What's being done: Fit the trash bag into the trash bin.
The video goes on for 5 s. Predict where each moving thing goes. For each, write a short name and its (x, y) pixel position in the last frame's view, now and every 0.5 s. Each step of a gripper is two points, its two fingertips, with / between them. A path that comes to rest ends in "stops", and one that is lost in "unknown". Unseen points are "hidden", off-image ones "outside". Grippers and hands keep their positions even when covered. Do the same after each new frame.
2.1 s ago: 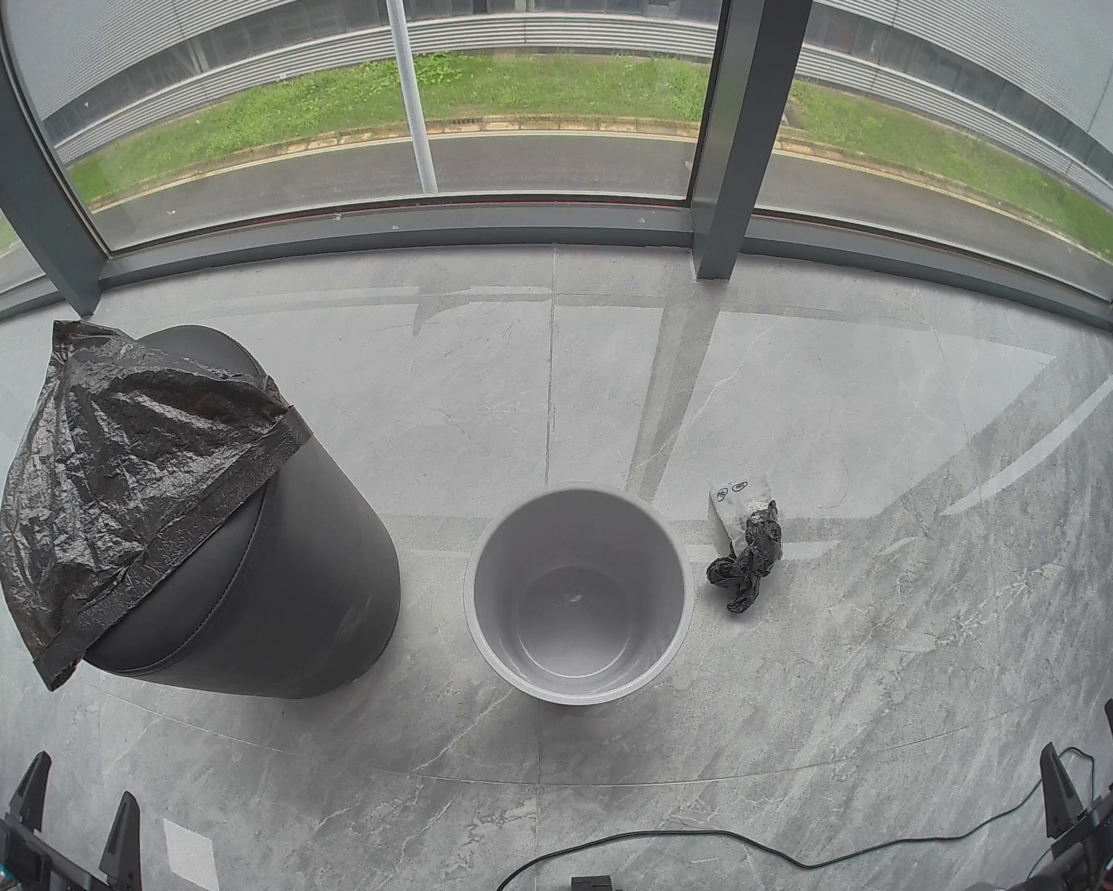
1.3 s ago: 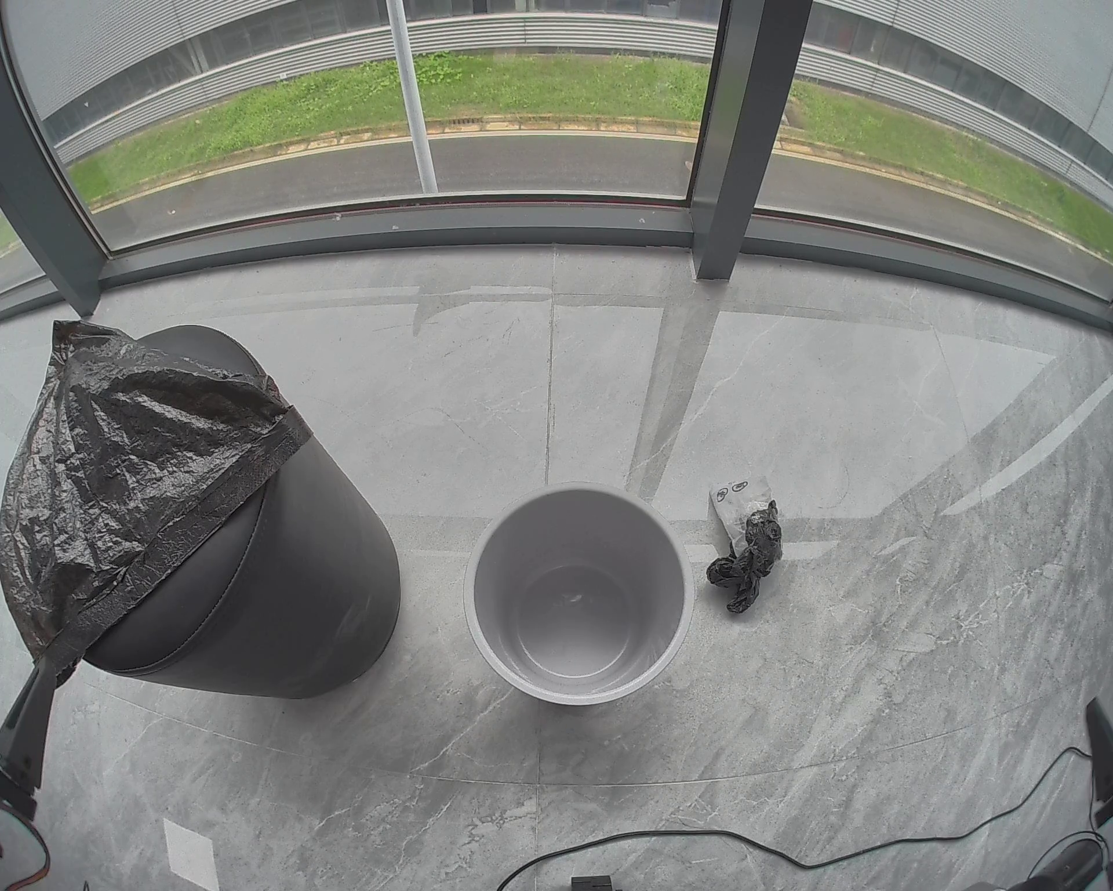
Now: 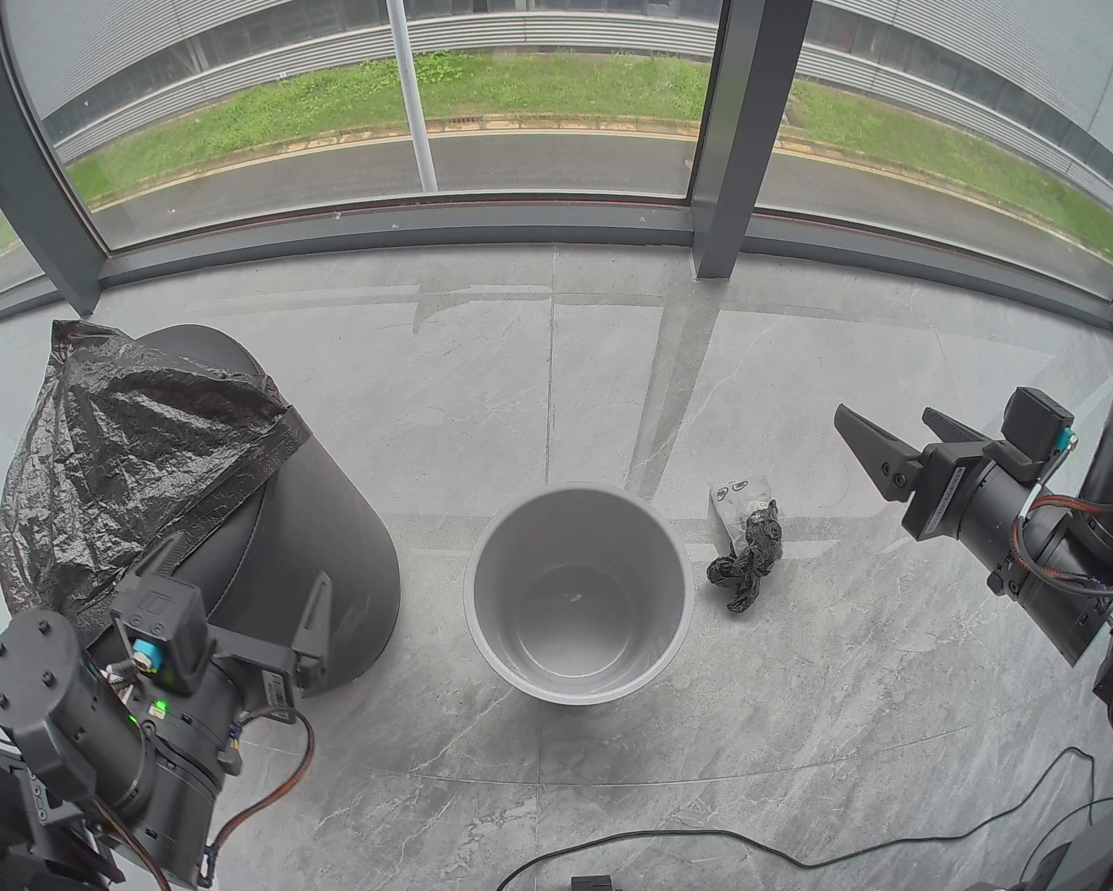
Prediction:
black trash bag: (125, 473) (125, 473) (125, 473) (125, 473) (125, 473) (125, 473) (123, 475) (119, 481) (111, 492) (107, 497) (102, 503)
robot's left gripper: (190, 541)/(324, 580) (201, 503)/(335, 556) (179, 476)/(299, 537) (192, 425)/(312, 477) (195, 413)/(310, 461) (184, 406)/(296, 450) (182, 383)/(294, 419) (166, 378)/(274, 407) (149, 360)/(255, 382) (146, 355)/(250, 374) (185, 353)/(192, 354)

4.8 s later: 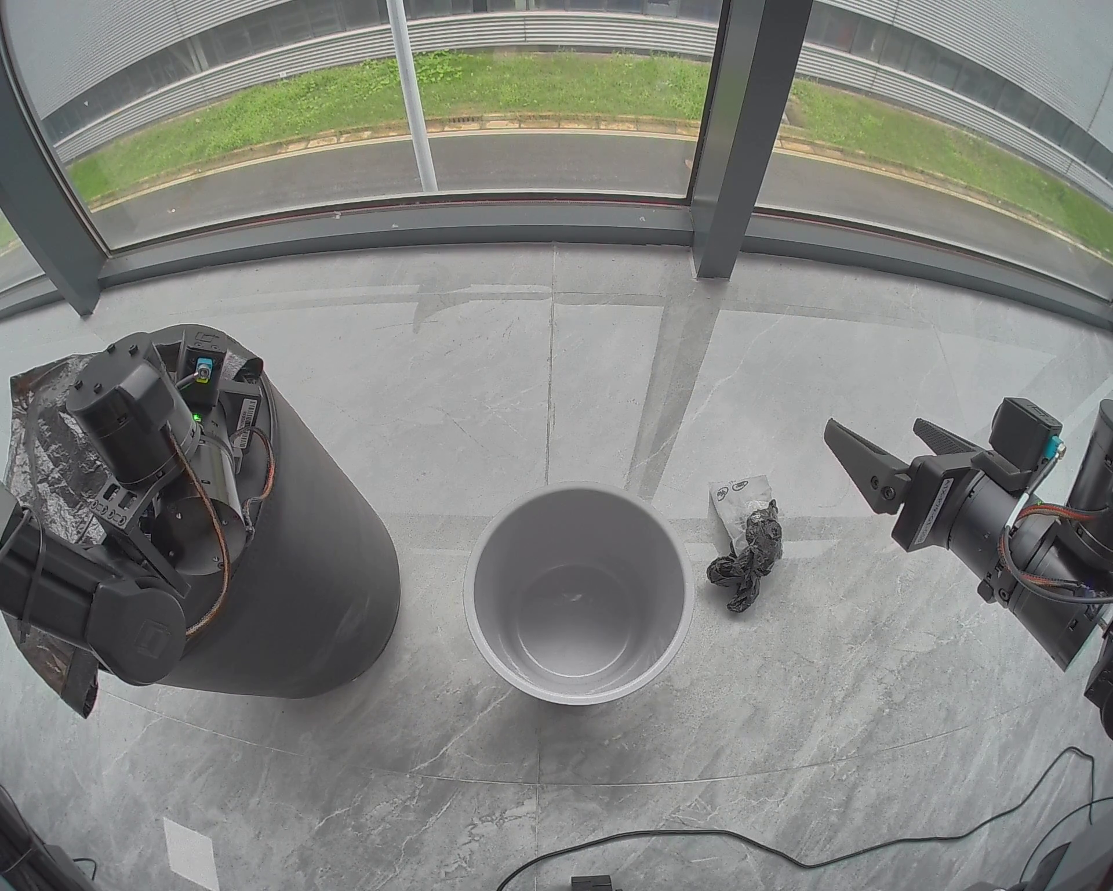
black trash bag: (104, 501) (99, 505) (172, 455) (244, 406) (291, 373) (322, 350) (352, 327) (367, 321) (378, 321) (387, 320) (393, 322)
robot's left gripper: (154, 351)/(226, 362) (178, 332)/(181, 333) (162, 208)/(166, 207) (305, 171)/(310, 168) (319, 22)/(324, 16) (324, 6)/(328, 0) (343, 15)/(347, 9) (403, 7)/(407, 0) outside stops
robot's right gripper: (830, 435)/(914, 433) (830, 435)/(914, 433) (829, 436)/(912, 434) (780, 448)/(862, 437) (554, 484)/(667, 451) (493, 556)/(607, 510) (461, 589)/(574, 538) (439, 606)/(549, 556) (442, 592)/(555, 545) (429, 578)/(546, 528) (478, 556)/(485, 553)

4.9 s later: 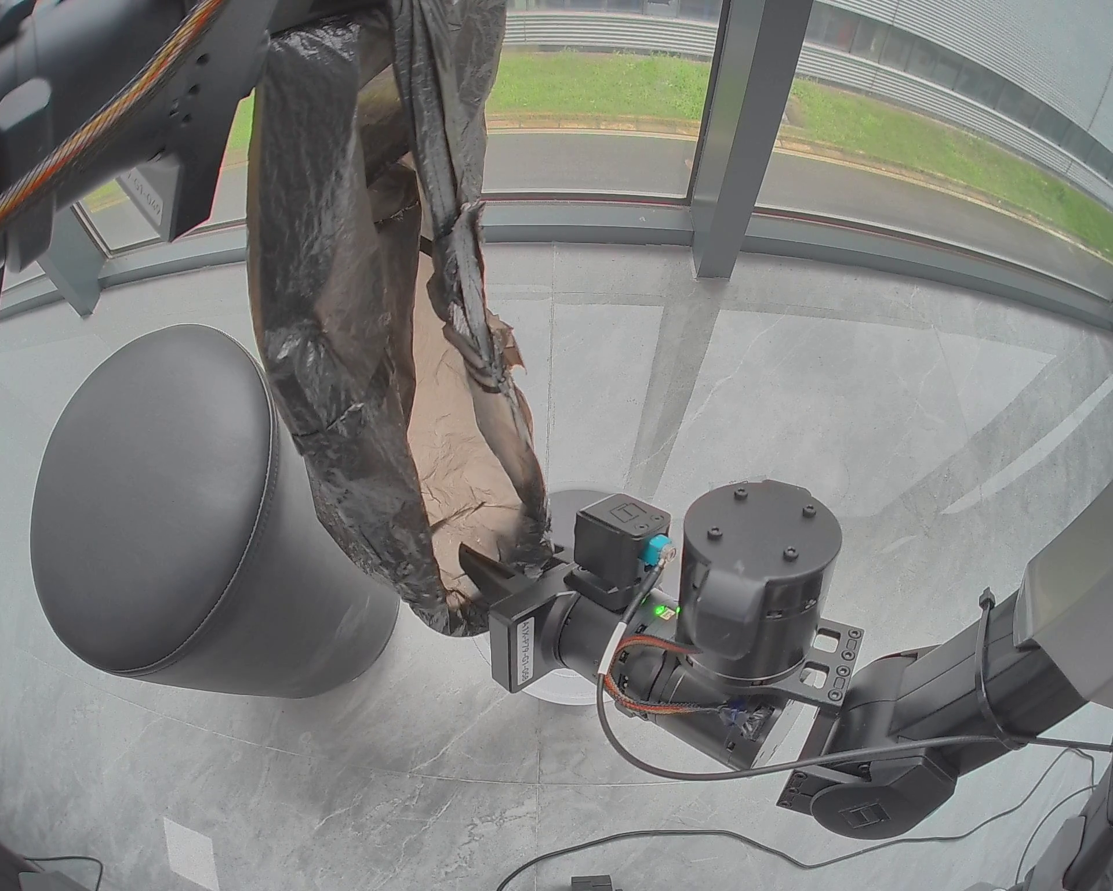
black trash bag: (393, 320) (393, 331) (457, 429) (508, 524) (544, 582) (572, 582) (571, 576) (556, 573) (546, 571) (555, 579) (569, 590)
robot's left gripper: outside outside (390, 127)/(393, 120) (414, 335)/(416, 330) (445, 441)/(446, 437) (501, 492)/(503, 489) (501, 512)/(503, 510) (492, 526)/(493, 523) (484, 524)/(485, 521) (491, 545)/(493, 543) (503, 563)/(505, 561)
robot's right gripper: (467, 559)/(495, 547) (487, 554)/(492, 552) (575, 636)/(578, 635) (653, 701)/(656, 699) (673, 664)/(677, 663) (655, 657)/(658, 656) (644, 614)/(647, 614) (617, 593)/(620, 593) (605, 587)/(608, 587) (616, 630)/(619, 629) (665, 639)/(668, 639)

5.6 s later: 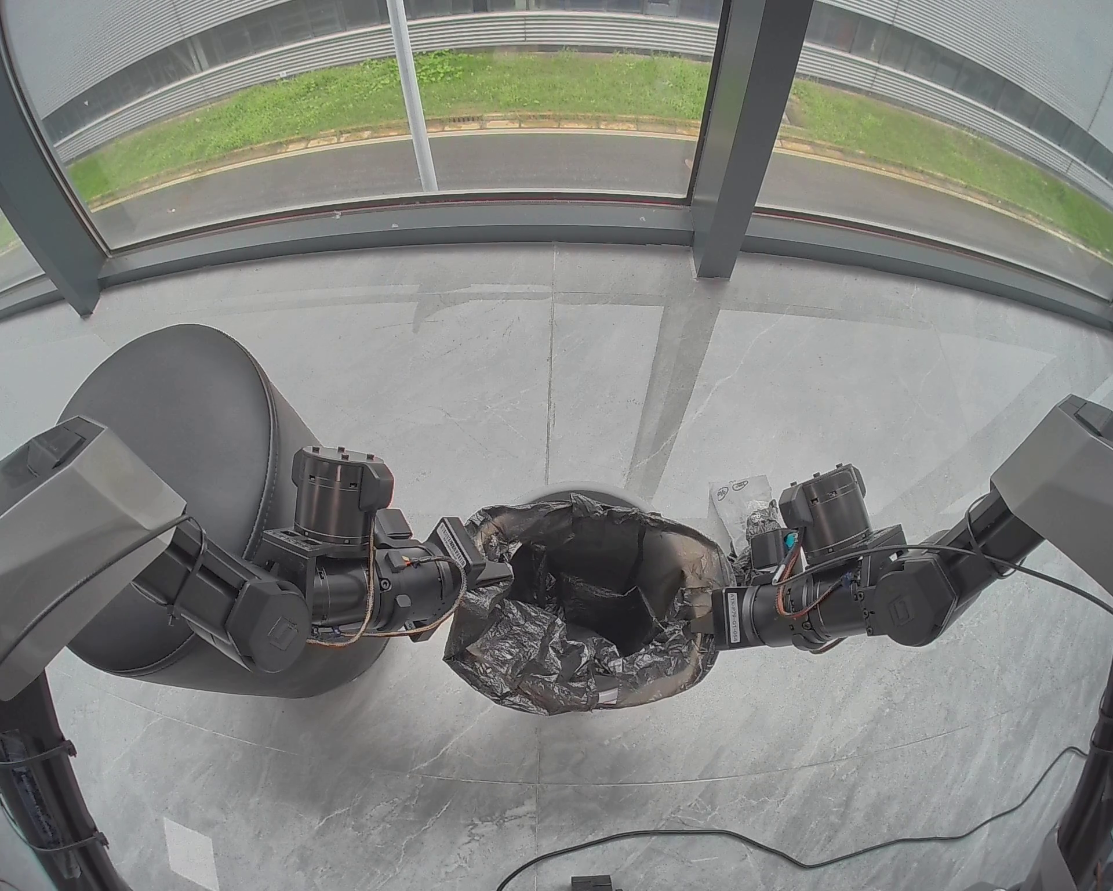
black trash bag: (586, 602) (585, 600) (584, 597) (582, 595) (580, 592) (578, 590) (576, 589) (574, 586) (572, 581) stops
robot's left gripper: (510, 574)/(512, 572) (491, 548)/(493, 546) (483, 545)/(484, 543) (482, 548)/(484, 546) (483, 549)/(484, 547) (485, 544)/(487, 543) (484, 536)/(485, 534) (483, 537)/(485, 535) (482, 538)/(484, 536) (479, 541)/(481, 540) (476, 550)/(479, 547)
robot's right gripper: (696, 632)/(698, 632) (694, 621)/(697, 621) (690, 615)/(693, 615) (695, 611)/(698, 611) (679, 609)/(715, 608) (668, 553)/(738, 551) (623, 498)/(696, 492) (589, 515)/(663, 503) (576, 497)/(650, 486) stops

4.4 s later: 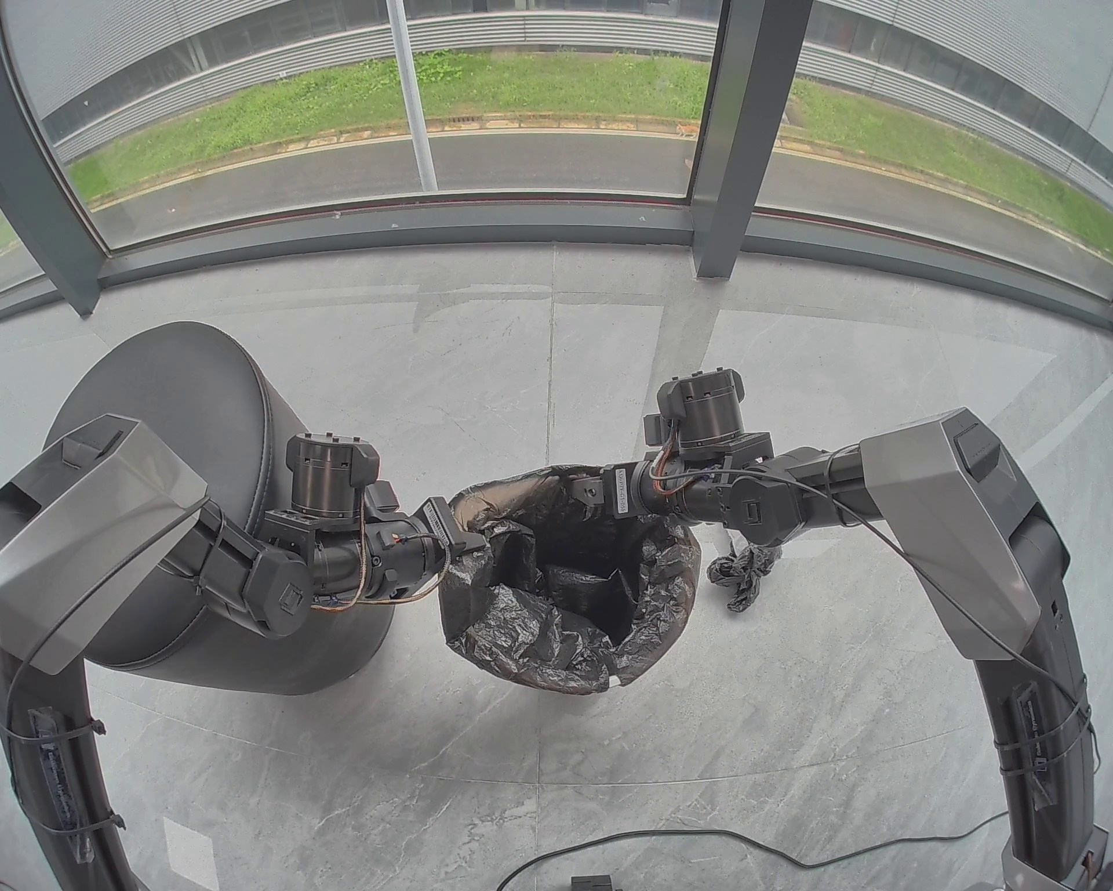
robot's left gripper: (481, 542)/(482, 540) (478, 544)/(480, 543) (451, 560)/(508, 512) (426, 535)/(489, 492) (398, 524)/(472, 508) (402, 546)/(475, 537) (391, 545)/(462, 534) (383, 544)/(452, 530) (382, 556)/(450, 543) (406, 587)/(475, 578) (382, 540)/(450, 520)
robot's right gripper: (577, 495)/(649, 485) (578, 492)/(650, 483) (577, 489)/(650, 480) (582, 486)/(656, 478) (580, 480)/(655, 472) (579, 475)/(654, 466) (579, 473)/(655, 465) (579, 474)/(656, 467) (580, 479)/(656, 470) (582, 481)/(658, 473) (607, 493)/(683, 485)

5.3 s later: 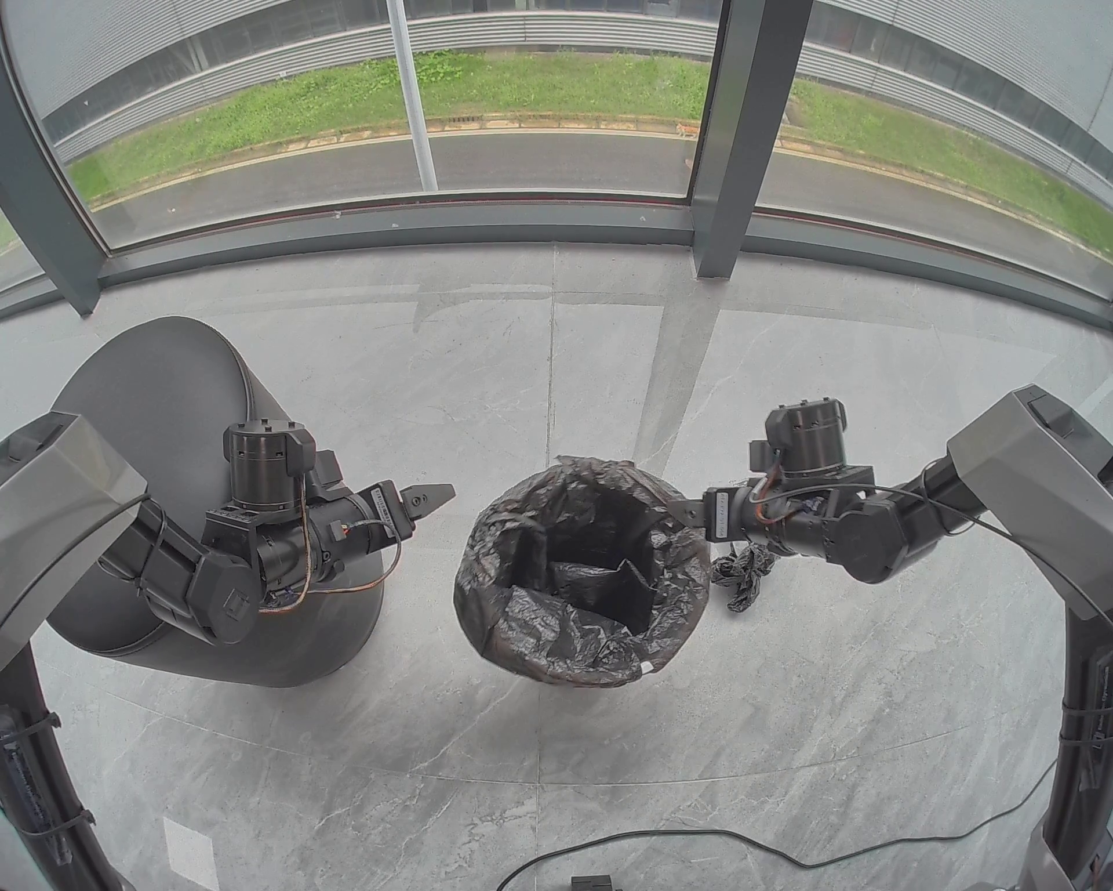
black trash bag: (583, 571) (688, 507) (678, 541) (699, 452) (703, 458) (705, 449) (704, 443) (700, 442) (696, 440) (650, 446) (604, 451)
gray trash bin: (583, 574) (642, 515) (668, 524) (696, 456) (699, 461) (700, 454) (699, 448) (696, 447) (692, 445) (648, 450) (604, 455)
dark round leather stool: (200, 510) (200, 510) (200, 510) (200, 510) (200, 510) (200, 510) (200, 510) (200, 510) (200, 510) (172, 513) (143, 516)
crumpled black plastic bundle: (746, 560) (746, 560) hidden (753, 573) (753, 573) (753, 573) (753, 573) (753, 573) (753, 573) (714, 576) (676, 580)
robot's left gripper: (389, 518)/(455, 491) (411, 524)/(480, 498) (413, 527)/(482, 501) (413, 527)/(482, 502) (414, 528)/(483, 503) (414, 530)/(483, 504) (417, 531)/(487, 506) (420, 528)/(489, 499) stops
robot's right gripper: (677, 514)/(748, 511) (755, 516)/(817, 525) (655, 496)/(723, 502) (645, 490)/(714, 498) (675, 480)/(741, 490) (684, 463)/(748, 474) (673, 414)/(740, 431) (666, 400)/(739, 419) (748, 449)/(816, 471) (755, 459)/(822, 481) (749, 480)/(815, 500)

